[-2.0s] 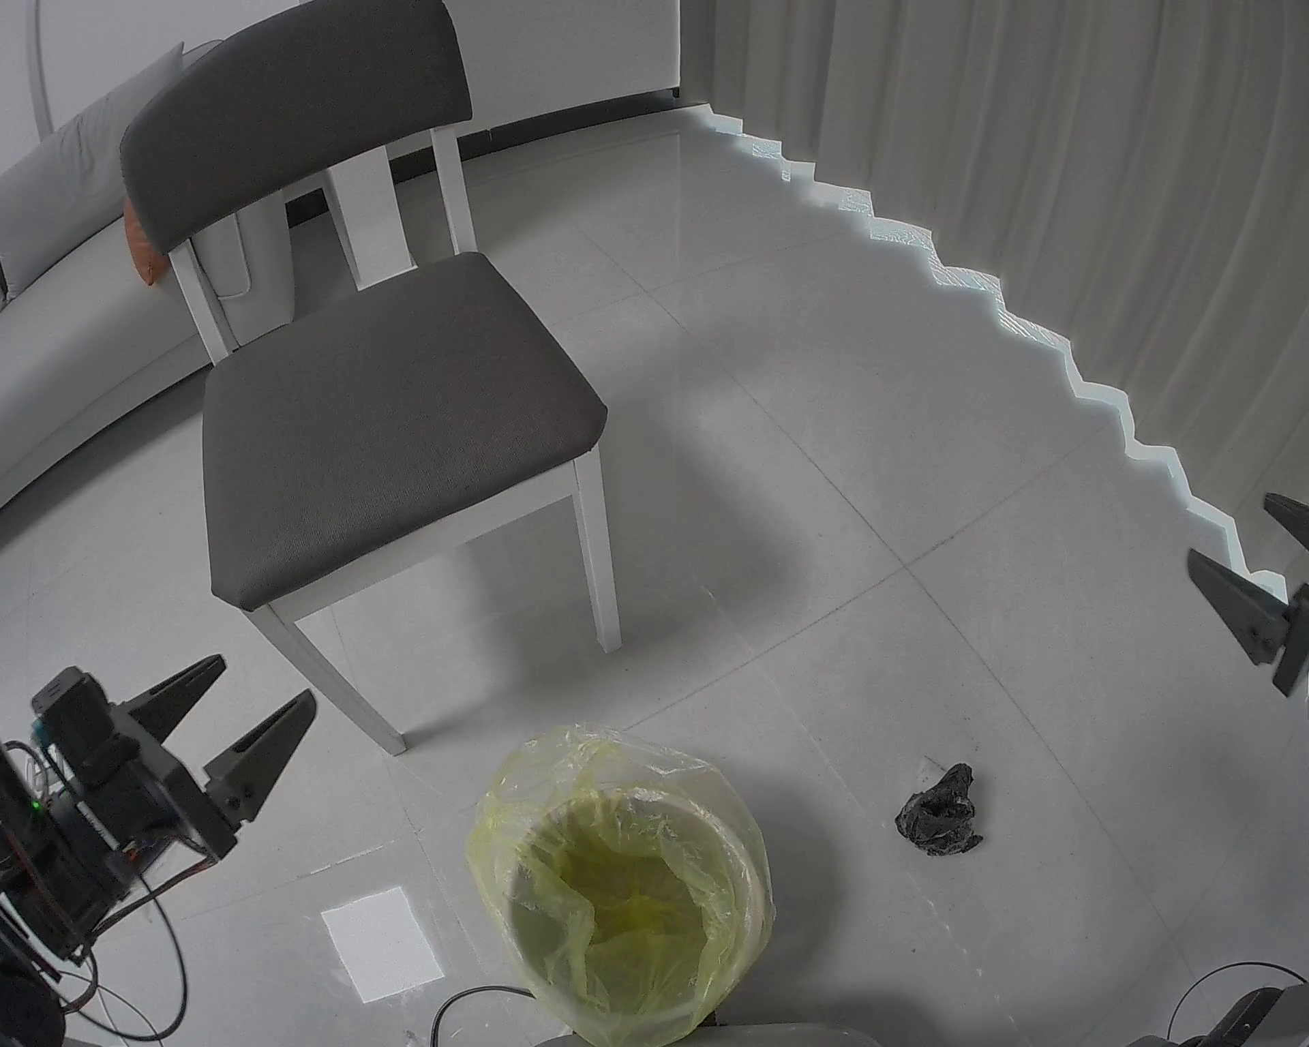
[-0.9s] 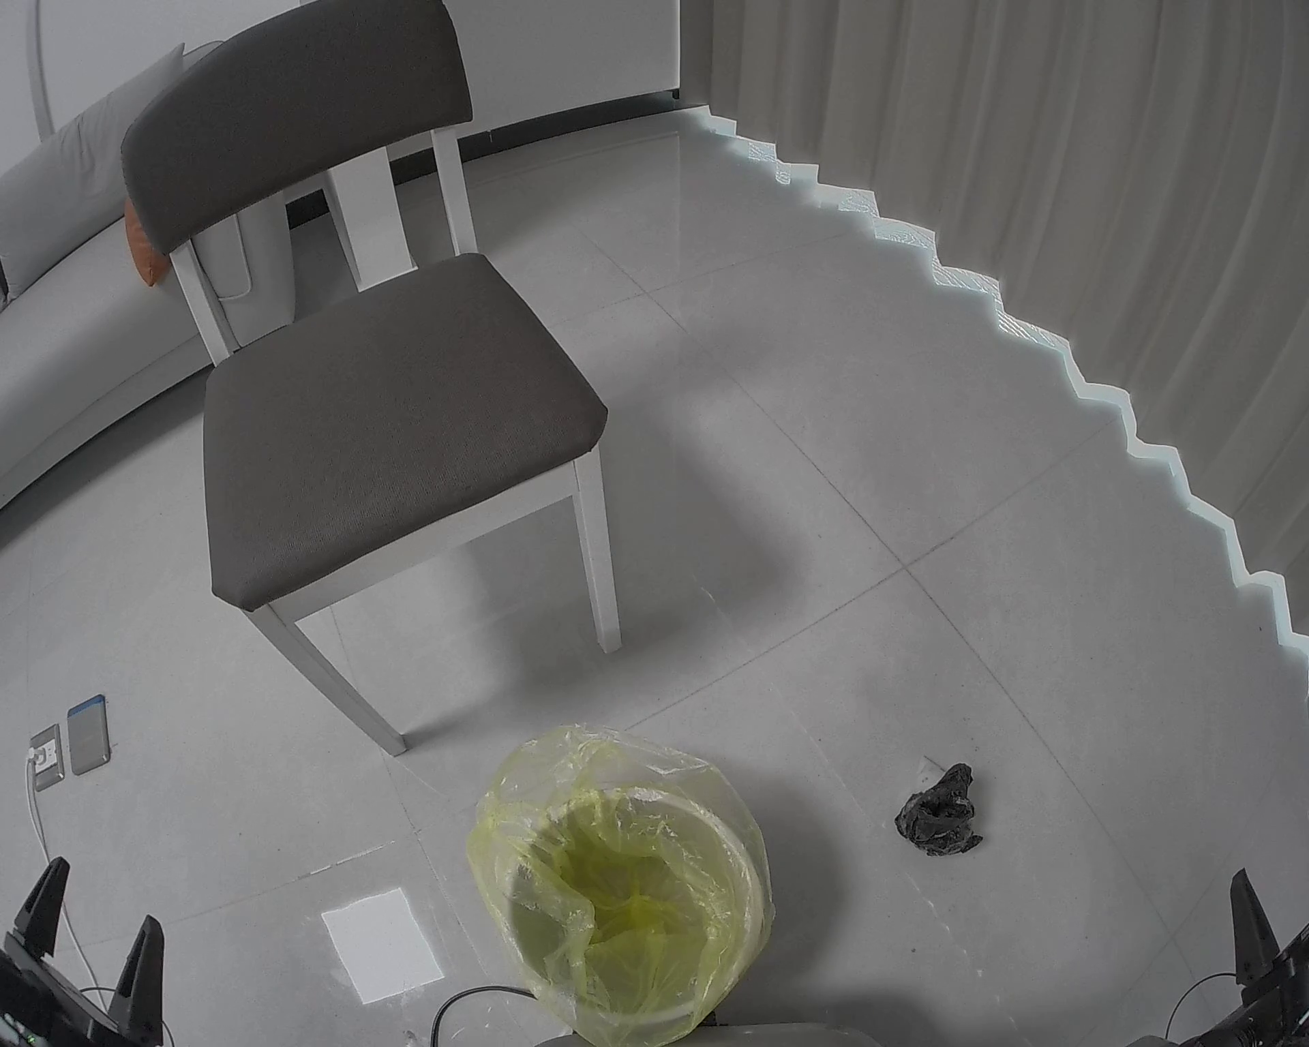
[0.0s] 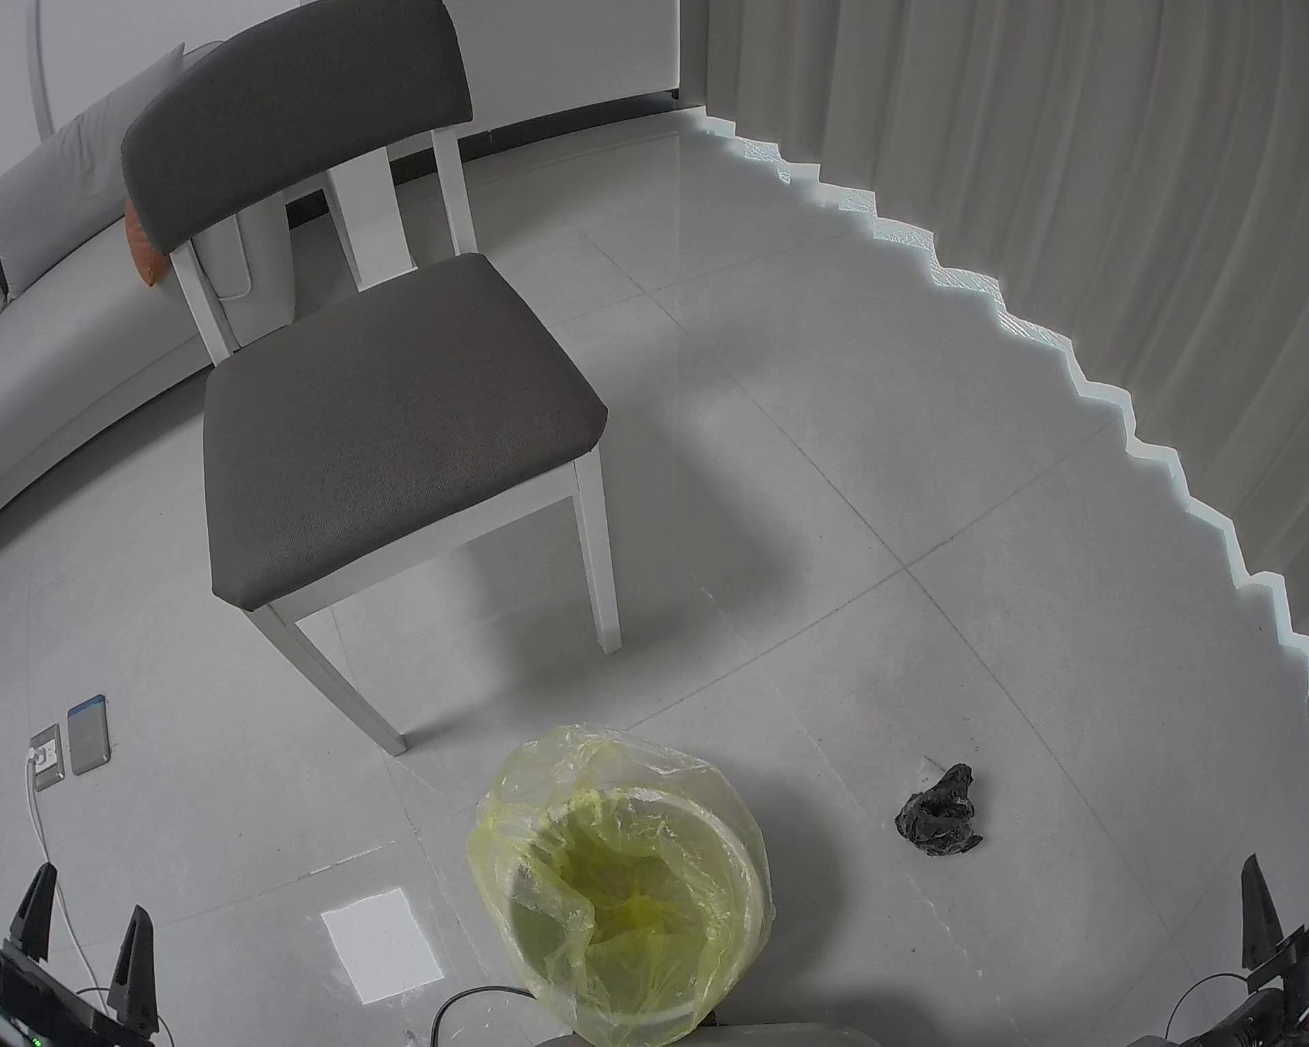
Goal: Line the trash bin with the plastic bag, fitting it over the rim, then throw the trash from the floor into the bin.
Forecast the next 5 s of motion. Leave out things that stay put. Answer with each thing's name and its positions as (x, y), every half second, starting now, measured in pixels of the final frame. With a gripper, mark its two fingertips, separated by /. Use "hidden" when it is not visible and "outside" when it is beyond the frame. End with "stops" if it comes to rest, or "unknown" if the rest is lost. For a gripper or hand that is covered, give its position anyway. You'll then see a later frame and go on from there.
robot's right gripper: (1255, 856)/outside (1247, 864)/outside (1226, 890)/(1304, 821) (1219, 896)/(1300, 825) (1204, 915)/(1294, 824) stops

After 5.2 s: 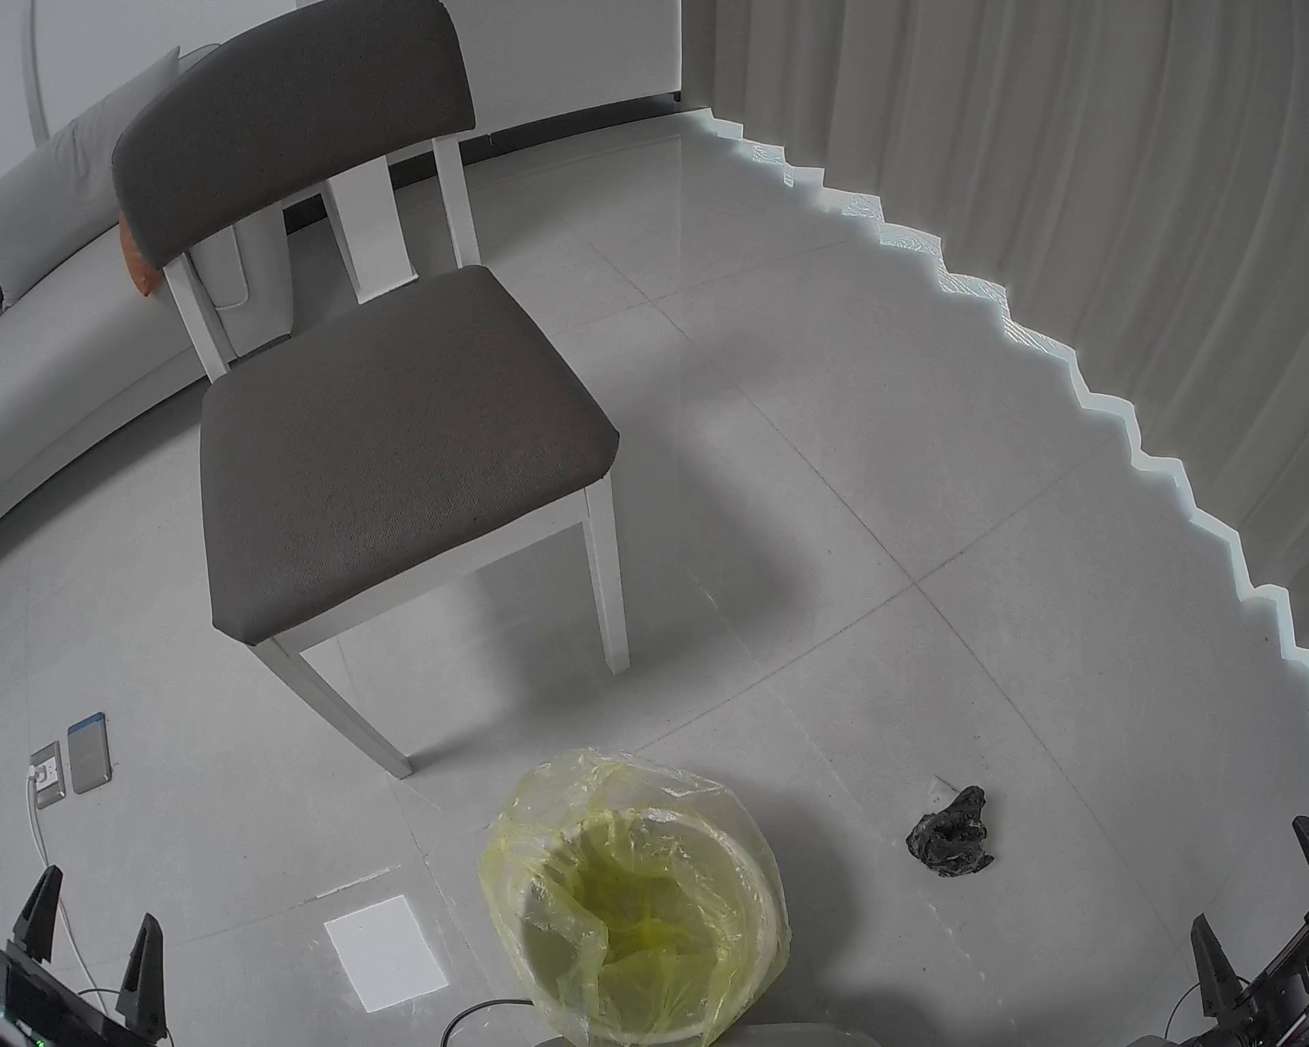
yellow plastic bag: (638, 900) (654, 896) (650, 841) (648, 806) (648, 806) (648, 806) (648, 806) (648, 806) (652, 807) (658, 809) (664, 812)
white round trash bin: (650, 924) (677, 914) (672, 852) (669, 816) stops
crumpled black and white trash: (951, 834) (963, 838) (955, 794) (951, 765) stops
robot's left gripper: (65, 875)/(159, 925) (74, 877)/(171, 936) (74, 877)/(171, 936) (75, 876)/(174, 938) (75, 874)/(171, 937) outside/(27, 700) (38, 499)/(112, 475) (20, 472)/(92, 438) (14, 476)/(84, 440) stops
robot's right gripper: (1205, 913)/(1296, 821) (1203, 914)/(1296, 821) (1202, 918)/(1295, 820) (1295, 810)/outside (1154, 650)/(1206, 586) (972, 639)/(1044, 581) (754, 748)/(832, 681) (719, 808)/(787, 737) (726, 817)/(786, 750) (764, 776)/(767, 773) (768, 742)/(771, 739)

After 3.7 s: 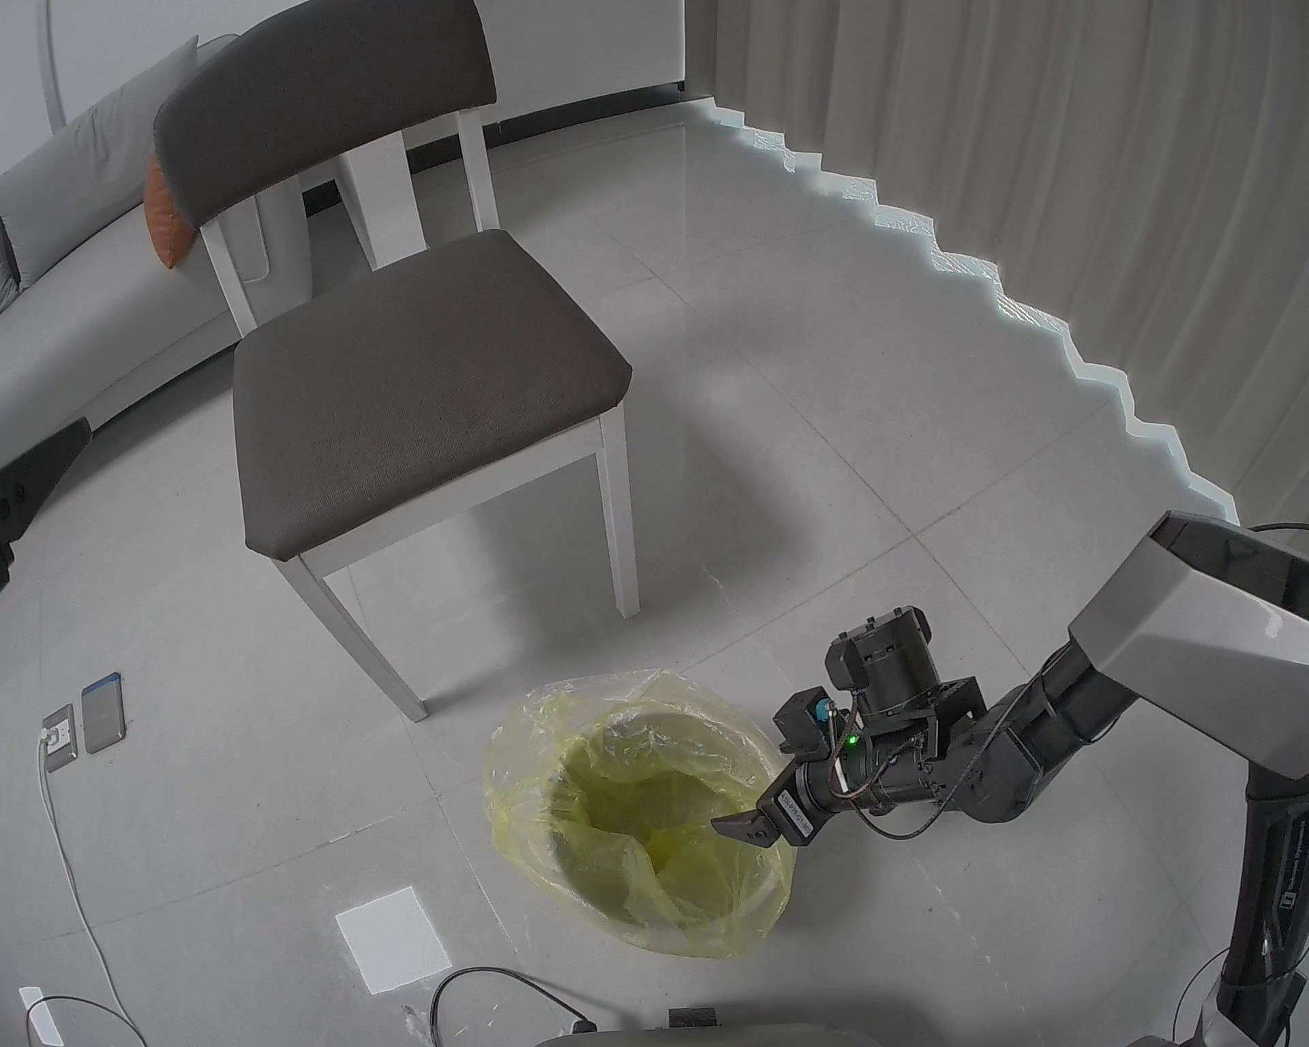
yellow plastic bag: (648, 806) (654, 808) (660, 810) (667, 812) (673, 815) (679, 817) (679, 822) stops
robot's left gripper: (17, 474)/(88, 440) (14, 476)/(84, 442) (17, 478)/(85, 445) (10, 471)/(74, 438) (10, 470)/(72, 435) (22, 478)/(81, 441) (19, 470)/(78, 432) (22, 466)/(81, 428) (23, 462)/(81, 424) (17, 456)/(74, 419) (4, 492)/(62, 459)
robot's right gripper: (717, 819)/(783, 749) (749, 791)/(770, 767) (769, 766)/(772, 763) (763, 719)/(766, 716) (756, 676)/(760, 673) (843, 750)/(846, 747) (837, 774)/(840, 770) (816, 774)/(819, 769) (808, 781)/(865, 715) (769, 773)/(827, 686) (713, 851)/(757, 759)

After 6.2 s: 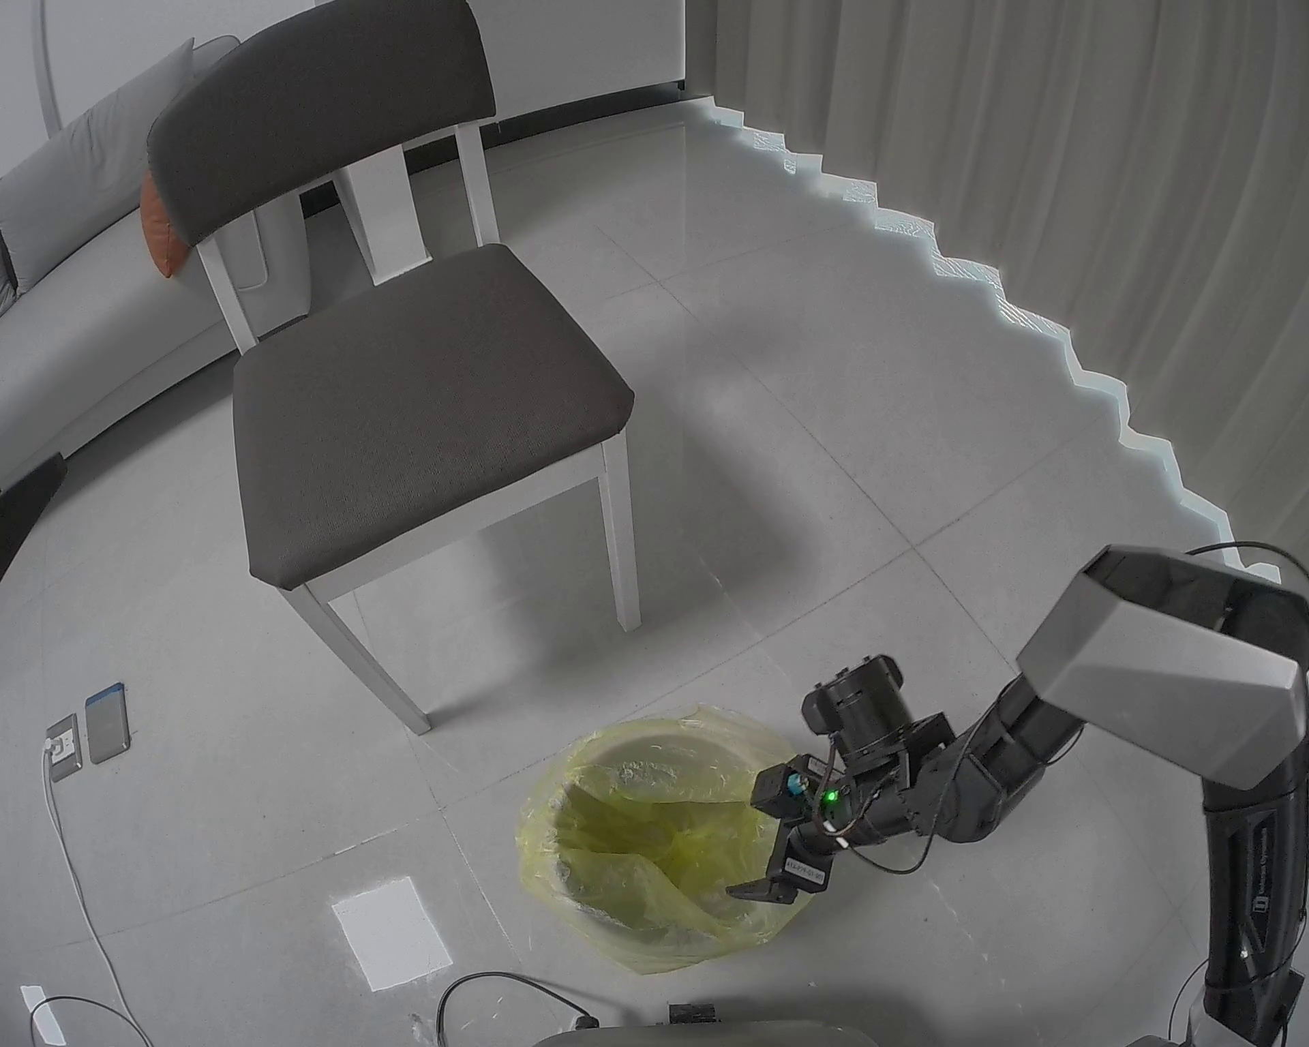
yellow plastic bag: (677, 838) (679, 845) (679, 847) (679, 843) (678, 833) (677, 824) (676, 819) (675, 806) stops
white round trash bin: (671, 838) (673, 845) (673, 847) (673, 843) (672, 833) (671, 824) (670, 818) (669, 804) stops
crumpled black and white trash: hidden (951, 791) (951, 791) (951, 789) (950, 782) (949, 775) (948, 774) (947, 765) (945, 757) (944, 766) (942, 783)
robot's left gripper: (4, 502)/(63, 477) (16, 513)/(76, 489) (40, 526)/(98, 514) (66, 524)/(119, 526) (71, 516)/(126, 517) (73, 495)/(127, 493) (84, 499)/(139, 509) (73, 489)/(123, 502) (62, 492)/(108, 507) stops
robot's right gripper: (730, 888)/(757, 796) (914, 763)/(960, 684) (930, 751)/(977, 693) (925, 749)/(980, 702) (926, 769)/(977, 719) (934, 757)/(952, 737) (947, 749)/(949, 746) (945, 742)/(948, 739) (929, 754)/(977, 703) (932, 772)/(978, 722) (937, 807)/(972, 767)

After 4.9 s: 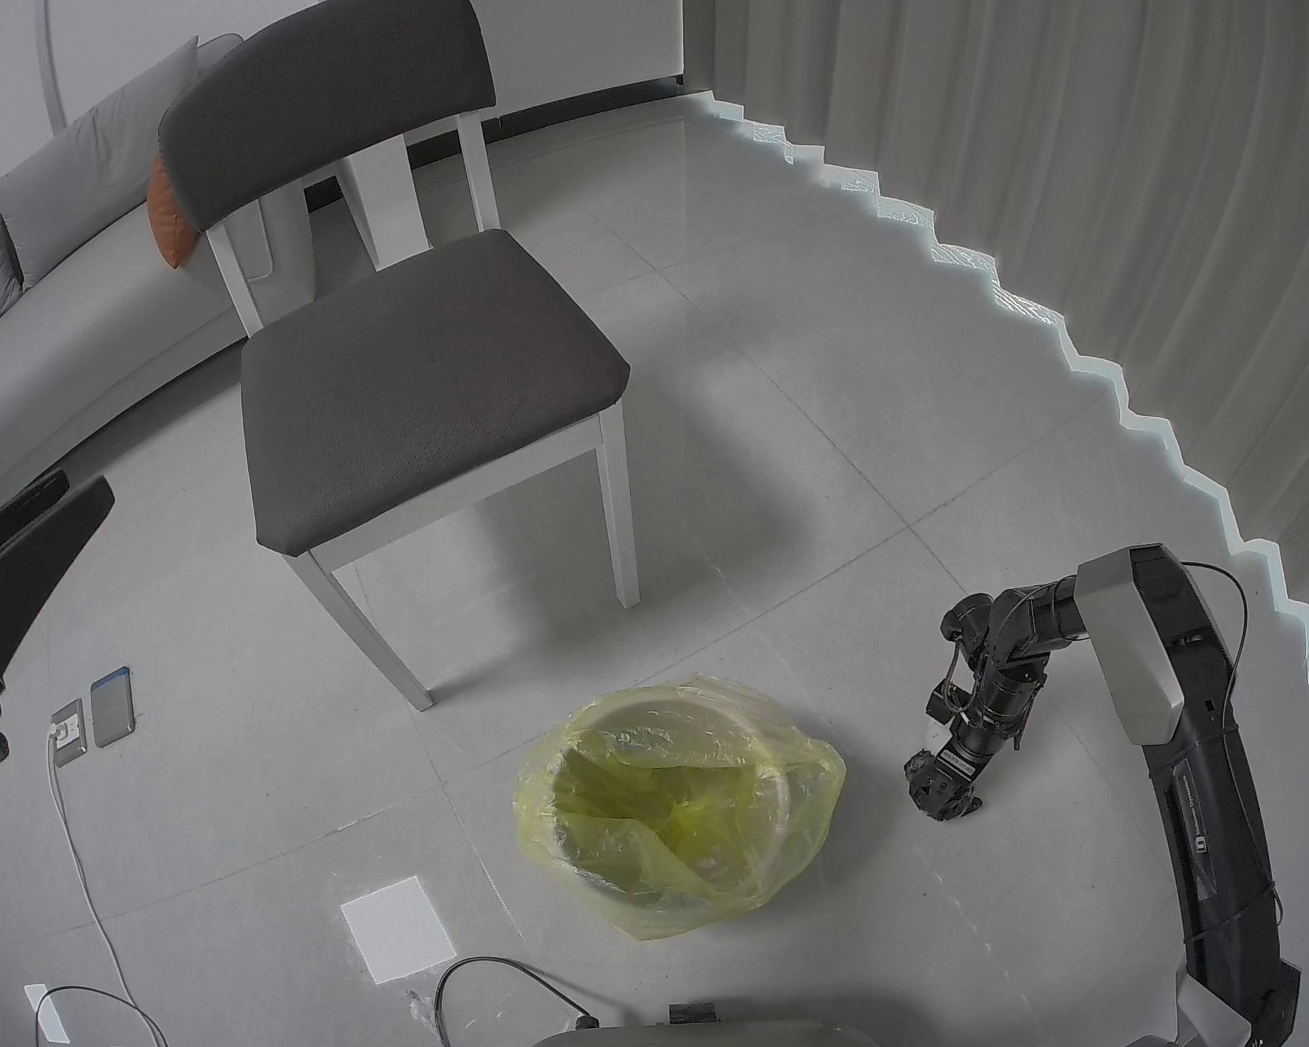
crumpled black and white trash: (943, 781) (941, 791) (933, 755) (909, 680) (803, 719) (704, 783) (661, 802) (642, 806) (654, 776) (662, 768) (668, 772)
robot's left gripper: (65, 485)/(108, 506) (58, 470)/(96, 486) (69, 487)/(108, 498) (78, 507)/(135, 500) (66, 537)/(135, 527) (33, 459)/(101, 451) outside/(55, 456) outside/(42, 456) outside/(51, 465) outside/(48, 458) outside/(44, 455)
robot's right gripper: (934, 808)/(976, 758) (958, 791)/(960, 789) (979, 722)/(981, 719) (997, 639)/(999, 636) (845, 662)/(846, 656) (726, 749)/(728, 743) (675, 770)/(676, 765) (654, 778)/(655, 774) (671, 737)/(673, 733) (689, 760)/(691, 755) (674, 842)/(676, 837)

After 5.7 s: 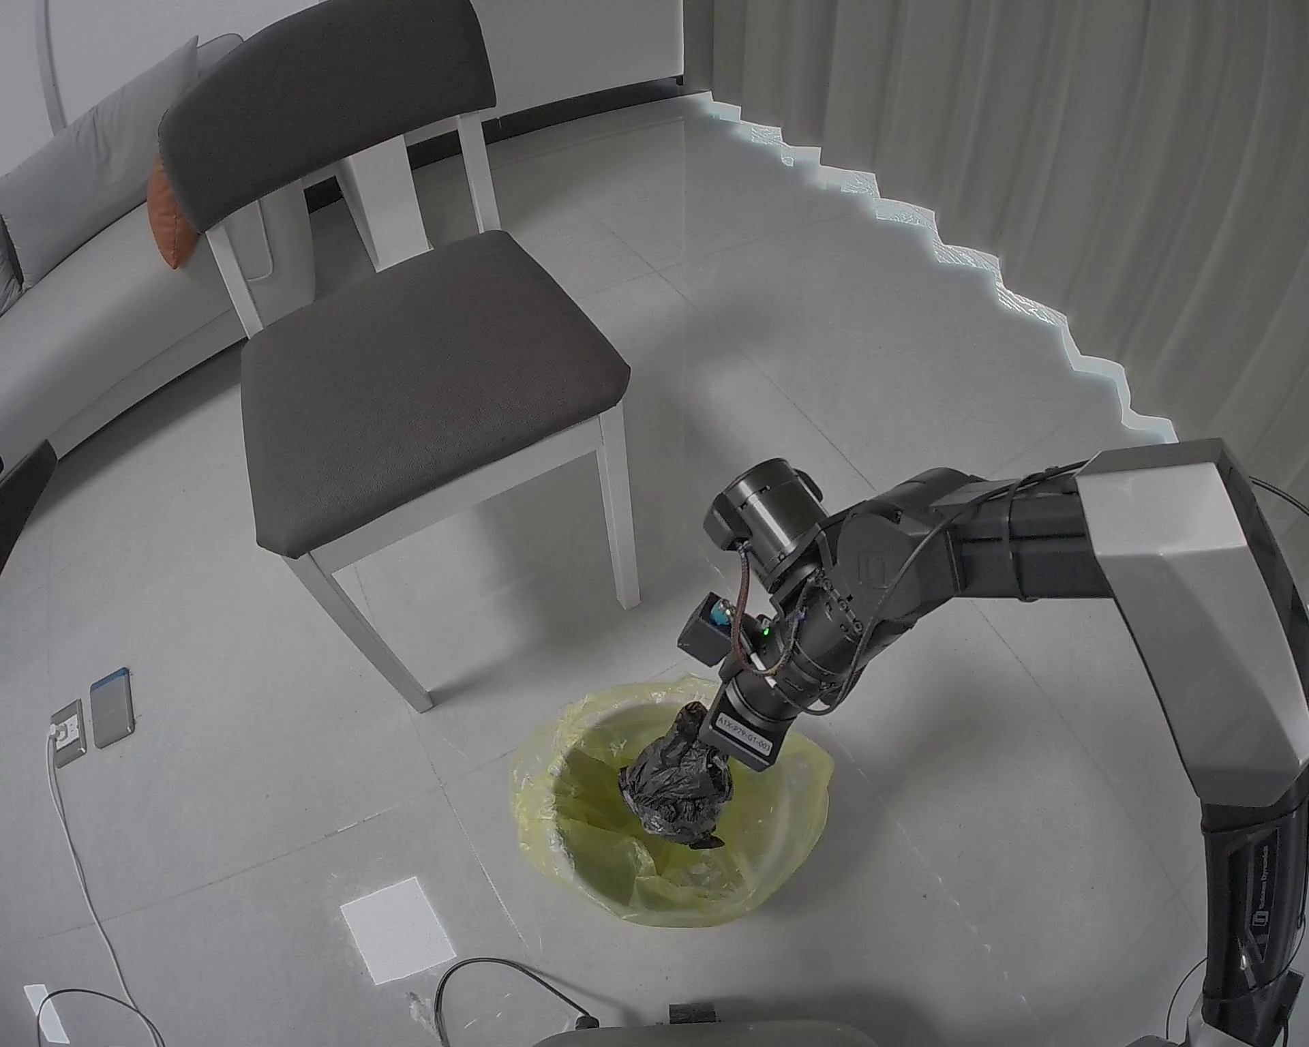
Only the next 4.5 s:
crumpled black and white trash: (677, 779) (672, 797) (668, 814) (665, 830) (663, 846) stops
robot's left gripper: (1, 466)/(53, 467) (4, 467)/(57, 467) (7, 468)/(61, 469) (6, 467)/(56, 462) (4, 465)/(52, 459) (8, 468)/(58, 463) (13, 469)/(62, 459) (19, 474)/(68, 469) (26, 480)/(78, 476) (31, 482)/(84, 479)
robot's right gripper: (704, 736)/(707, 732) (692, 794)/(694, 789) (675, 797)/(677, 793) (713, 814)/(715, 810) (672, 829)/(674, 825) (674, 834)/(686, 809) (689, 852)/(728, 769) (748, 815)/(798, 732) (790, 768)/(840, 699) (791, 780)/(839, 716)

